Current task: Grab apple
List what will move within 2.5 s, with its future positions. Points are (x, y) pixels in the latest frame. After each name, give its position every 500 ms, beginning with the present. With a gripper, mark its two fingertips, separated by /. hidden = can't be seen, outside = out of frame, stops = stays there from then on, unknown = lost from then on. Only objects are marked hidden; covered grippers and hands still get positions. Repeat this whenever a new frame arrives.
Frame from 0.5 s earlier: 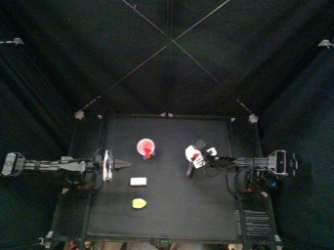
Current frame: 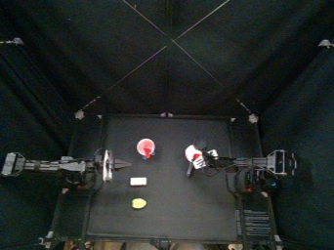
right gripper: (192, 163)/(206, 154) (193, 161)/(204, 154) (194, 160)/(202, 154) (194, 159)/(201, 154) (193, 159)/(201, 154) (192, 158)/(199, 153)

